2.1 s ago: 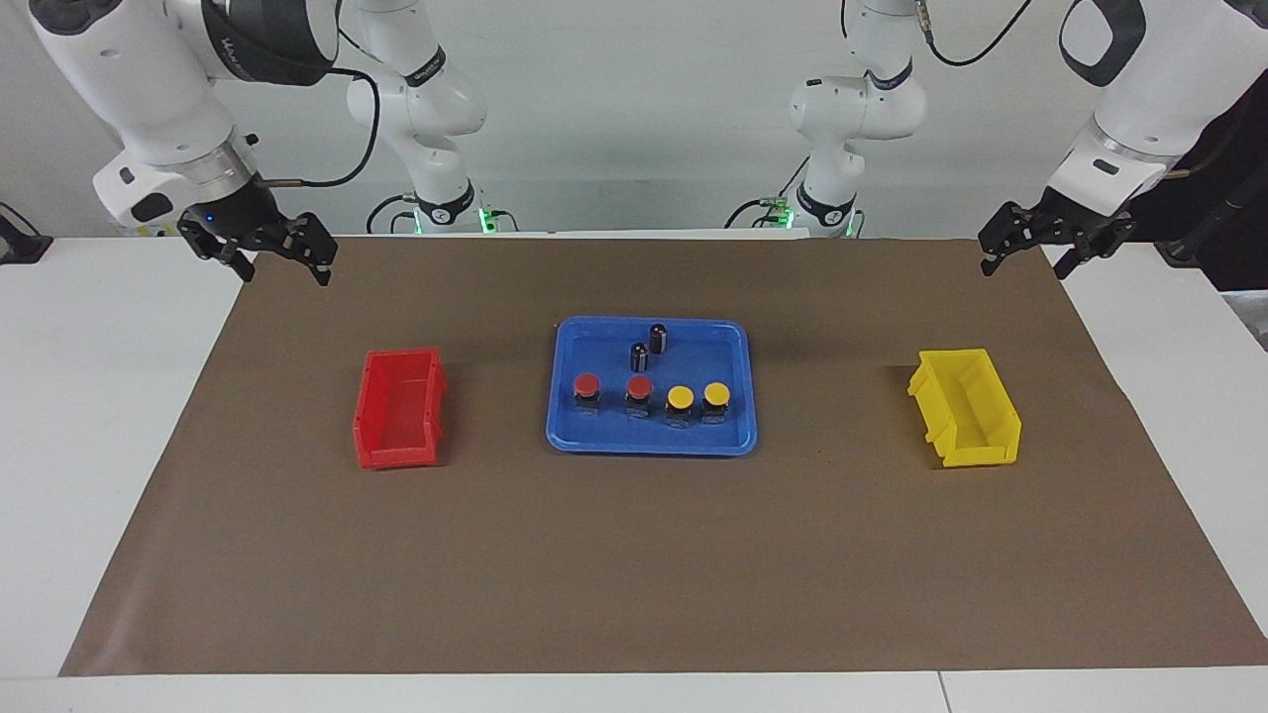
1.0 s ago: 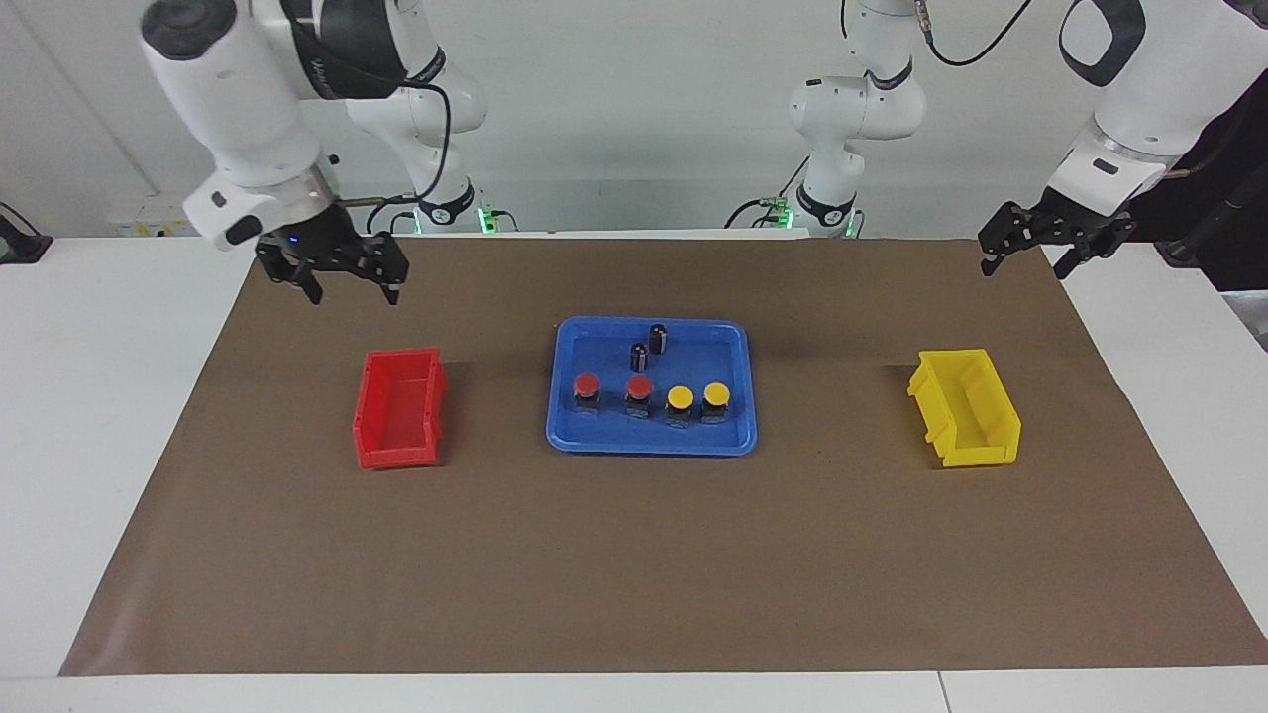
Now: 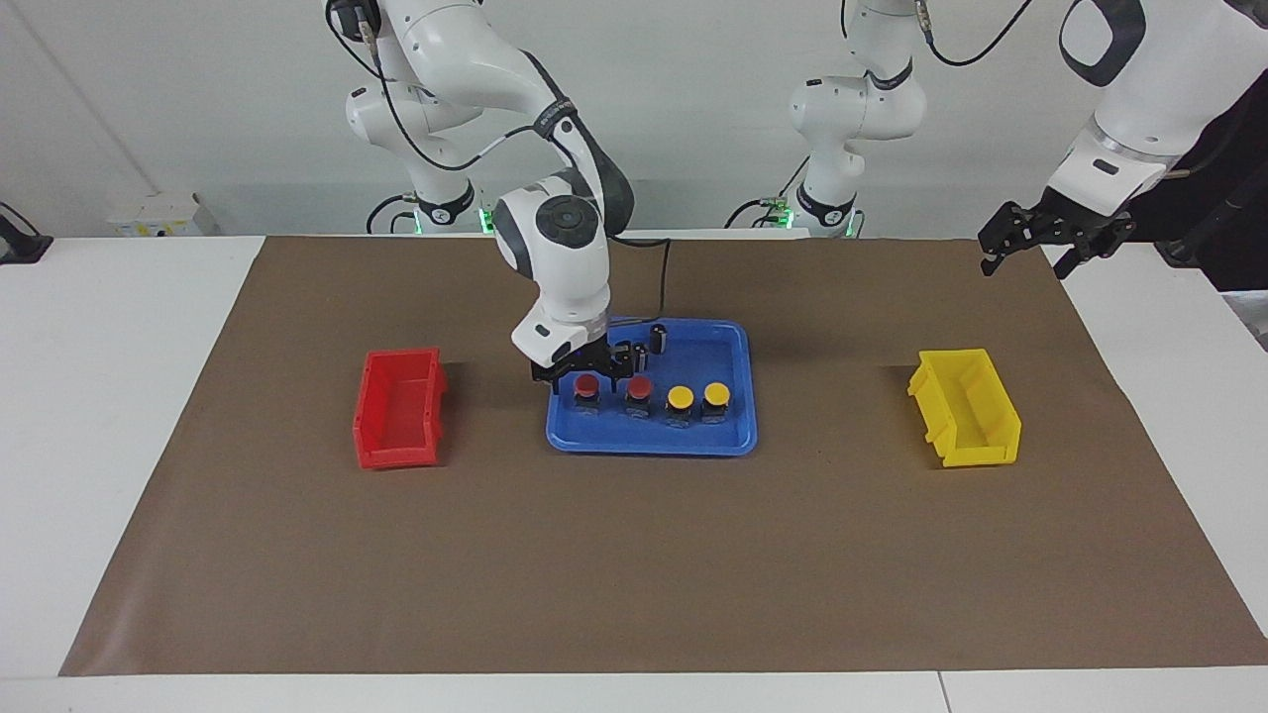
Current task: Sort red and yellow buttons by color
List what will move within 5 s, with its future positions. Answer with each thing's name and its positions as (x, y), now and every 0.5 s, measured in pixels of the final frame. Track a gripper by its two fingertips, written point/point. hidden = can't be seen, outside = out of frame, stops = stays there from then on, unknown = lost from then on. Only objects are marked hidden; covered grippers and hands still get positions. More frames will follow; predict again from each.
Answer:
red push button: (586, 392) (586, 392) (581, 394) (452, 343) (399, 364) (400, 375) (402, 378) stops
yellow push button: (715, 402) (715, 402) (715, 402) (715, 402) (715, 402) (715, 402) (715, 402) (715, 402) (725, 399) (785, 388) (924, 373)
robot's left gripper: (990, 271)/(1058, 273) (990, 271)/(1058, 273) (992, 271)/(1059, 273) (906, 310)/(971, 306) (733, 379)/(782, 360) (714, 397)/(749, 368) (705, 408)/(735, 377) (700, 415)/(729, 384) (709, 412)/(723, 398) (766, 389)/(786, 376) (934, 371)/(961, 370)
robot's right gripper: (558, 392)/(611, 390) (564, 390)/(604, 388) (565, 389)/(589, 388) (416, 323)/(446, 323) (381, 356)/(408, 355) (382, 372)/(408, 369) (385, 380)/(411, 376) (389, 383)/(415, 379) (378, 380)/(413, 374) (385, 357)/(432, 350) (549, 361)/(595, 359)

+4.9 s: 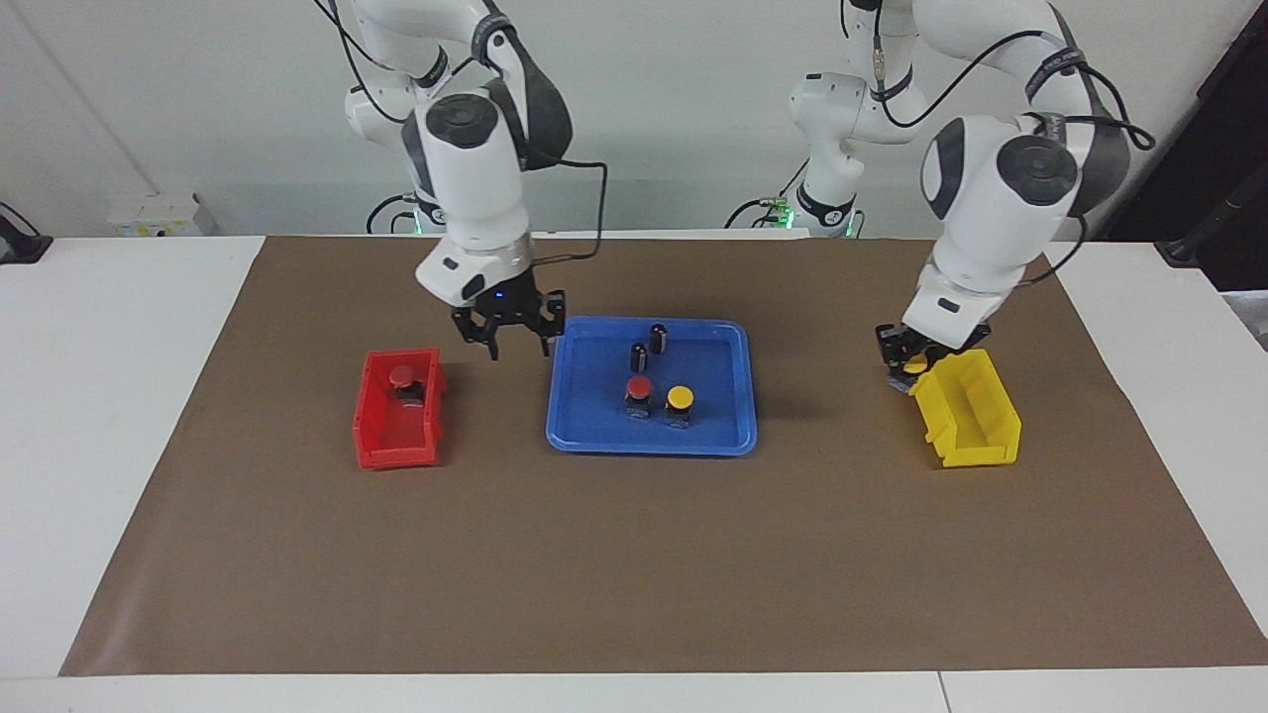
red push button: (638, 396) (638, 396) (638, 396) (638, 396) (626, 395) (537, 385) (399, 385) (392, 407) (398, 412) stops
yellow push button: (909, 372) (970, 375) (976, 383) (963, 385) stops
robot's left gripper: (900, 371)/(926, 368) (981, 375)/(1008, 377) (965, 378)/(990, 381) (950, 383)/(974, 385) (947, 386)/(969, 387) (941, 387)/(976, 387) (964, 372)/(1012, 373) (822, 366)/(873, 348) (694, 371)/(748, 359) (654, 389)/(709, 385) (658, 405)/(704, 402)
robot's right gripper: (500, 357)/(547, 354) (611, 380)/(654, 380) (615, 388)/(656, 386) (618, 390)/(651, 388) (623, 392)/(647, 391) (510, 367)/(537, 366) (376, 387)/(405, 383) (374, 402)/(400, 397) (383, 410)/(409, 405) (386, 410)/(413, 405) (361, 399)/(401, 390)

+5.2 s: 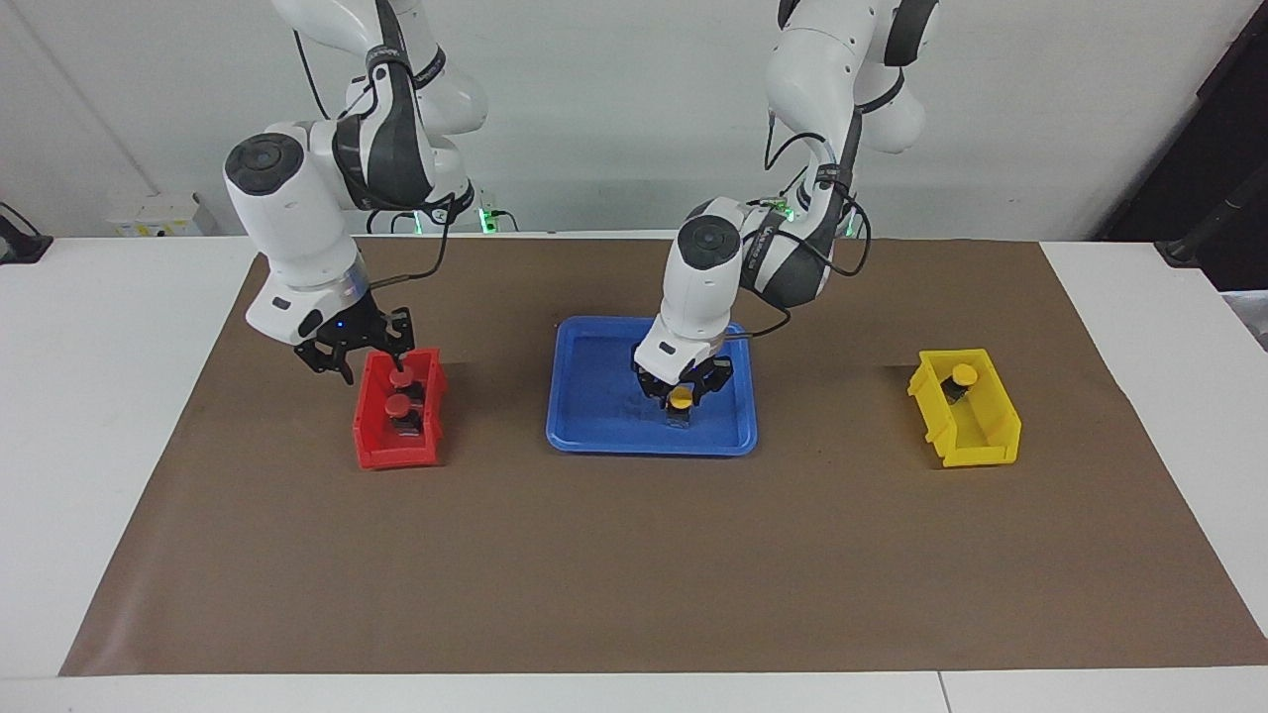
yellow push button: (680, 404) (709, 390) (801, 355) (883, 361) (968, 378) (1007, 420) (987, 424) (975, 422) stops
robot's left gripper: (659, 406)/(695, 403) (682, 402)/(706, 398) (798, 347)/(824, 342) (879, 359)/(904, 355) (996, 381)/(1016, 372) (1016, 420)/(1033, 409) (988, 426)/(1006, 417) (964, 423)/(984, 417) (964, 423)/(986, 416) (993, 405)/(1020, 398) (1006, 350)/(1064, 345)
robot's right gripper: (352, 381)/(396, 370) (335, 317)/(396, 306) (251, 275)/(322, 273) (234, 279)/(302, 283) (230, 279)/(299, 282) (234, 275)/(303, 278) (249, 276)/(319, 277) stops

